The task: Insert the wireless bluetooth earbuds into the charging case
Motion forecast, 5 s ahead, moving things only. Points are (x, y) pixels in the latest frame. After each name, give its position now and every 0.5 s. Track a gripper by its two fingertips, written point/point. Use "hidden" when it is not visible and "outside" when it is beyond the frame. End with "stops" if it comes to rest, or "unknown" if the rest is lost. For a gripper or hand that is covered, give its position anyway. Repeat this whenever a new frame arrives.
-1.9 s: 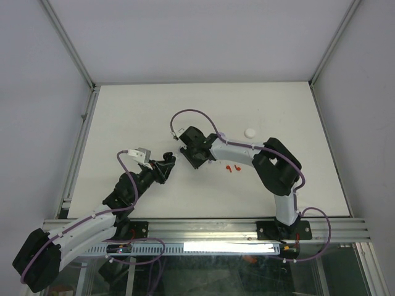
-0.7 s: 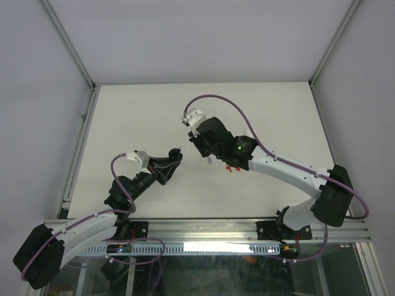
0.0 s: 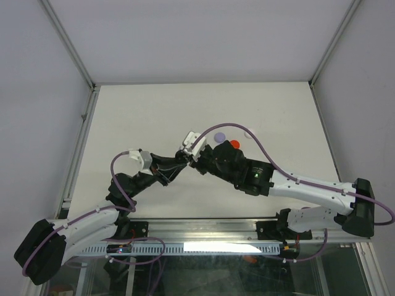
robot's right gripper: (185, 154)/(186, 152) (183, 152)/(185, 150) (183, 152)/(185, 149) (183, 154)/(185, 151) (183, 158)/(186, 154) (184, 160)/(194, 146) (183, 153)/(196, 140) (195, 146)/(210, 134) (192, 150)/(205, 136) (182, 160)/(191, 148) (185, 164)/(190, 151)

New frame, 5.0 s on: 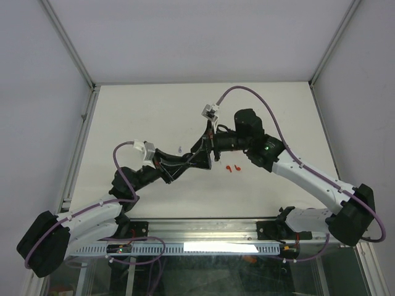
black round charging case: (188, 158) (181, 155) (161, 154) (151, 163) stops
robot's left gripper: (189, 158)/(191, 162) (183, 157)/(186, 158) (160, 157)/(163, 155) (153, 166)/(155, 163) (148, 171)/(154, 161) (141, 150)/(151, 144) (144, 145)/(156, 143) (146, 145)/(157, 143) (148, 145)/(159, 143) (159, 144)/(167, 142) (177, 150)/(182, 147)
robot's right gripper: (186, 164)/(190, 151) (188, 155)/(199, 143) (203, 150)/(221, 143) (209, 153)/(228, 146) (209, 151)/(228, 144) (209, 134)/(226, 129) (207, 139)/(222, 133) (209, 147)/(222, 140) (212, 146)/(220, 142) (202, 152)/(210, 146) (185, 164)/(192, 155)

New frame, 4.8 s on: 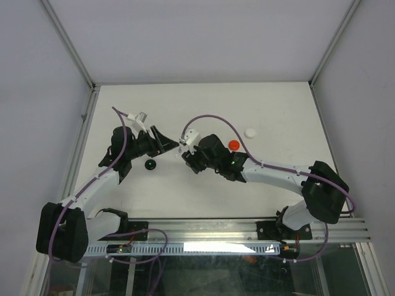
robot's left gripper: (172, 146)/(178, 143) (180, 150)/(185, 148) (183, 153)/(186, 151) (185, 153)/(186, 152) (183, 148)/(184, 150) (186, 149)/(187, 152) (187, 148)/(188, 151) (188, 149)/(189, 151) (186, 144)/(189, 148) (183, 141)/(188, 145) (184, 142)/(187, 148)
robot's right gripper: (188, 161)/(194, 153) (183, 161)/(190, 152) (184, 159)/(191, 150) (182, 160)/(191, 148) (192, 153)/(202, 139) (193, 159)/(198, 146) (192, 159)/(193, 153) (193, 160)/(193, 157) stops

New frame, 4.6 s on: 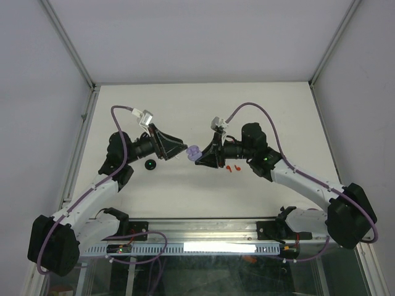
purple round charging case: (194, 154) (193, 153) (193, 153) (192, 153) (191, 152) (190, 153) (192, 159) (195, 160) (198, 158) (205, 153) (212, 150)
robot's left gripper: (182, 141)/(187, 145) (185, 142)/(188, 147) (188, 145)/(188, 147) (188, 145)/(189, 148) (189, 148)/(190, 150) (187, 145)/(188, 147) (191, 152)/(191, 155) (194, 152)/(194, 156) (193, 149)/(195, 155) (184, 135)/(192, 144) (179, 147)/(189, 149)
robot's right gripper: (195, 161)/(196, 159) (194, 160)/(194, 157) (193, 161)/(193, 158) (193, 161)/(193, 158) (192, 162)/(193, 159) (193, 167)/(195, 155) (198, 170)/(199, 154) (195, 167)/(195, 156) (195, 163)/(195, 160) (206, 157)/(207, 153) (212, 155)/(213, 152)

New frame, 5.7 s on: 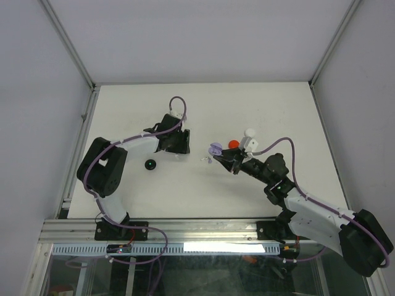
robot's left gripper: (180, 151)/(189, 152) (187, 153)/(196, 152) (191, 151)/(200, 151) (192, 143)/(200, 144) (195, 137)/(200, 142) (194, 142)/(200, 147) (193, 144)/(197, 147) (193, 145)/(195, 146) (194, 133)/(197, 133) (199, 126)/(201, 127) (207, 129)/(209, 129)
robot's right gripper: (214, 154)/(216, 151) (215, 154)/(217, 151) (216, 155)/(218, 152) (217, 155)/(219, 151) (218, 155)/(220, 152) (218, 156)/(220, 153) (218, 156)/(220, 153) (218, 156)/(220, 153) (216, 154)/(218, 151) (216, 147)/(218, 144) (213, 146)/(215, 143)

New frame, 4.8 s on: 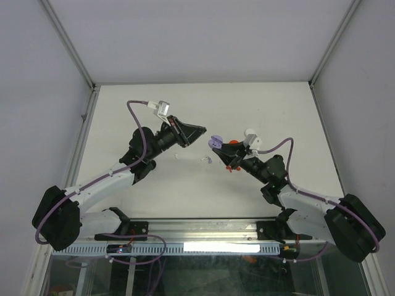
purple round charging case: (215, 142) (215, 141) (215, 142) (215, 141) (215, 141) (216, 141) (219, 141) (230, 141) (238, 141) stops
purple earbud: hidden hidden hidden hidden (213, 142) (213, 142) (216, 142) (228, 141) (236, 142) stops
robot's left gripper: (204, 128)/(206, 128) (211, 136)/(212, 137) (213, 136)/(214, 137) (213, 137)/(214, 138) (211, 139)/(213, 139) (207, 138)/(211, 139) (197, 138)/(205, 141) (206, 144)/(216, 150) (212, 151)/(221, 155) (208, 157)/(217, 161) (211, 168)/(220, 172)
robot's right gripper: (214, 146)/(216, 144) (213, 145)/(215, 142) (212, 146)/(214, 143) (212, 146)/(214, 143) (213, 146)/(215, 143) (213, 146)/(215, 143) (216, 144)/(218, 141) (226, 146)/(229, 144) (236, 146)/(239, 145) stops

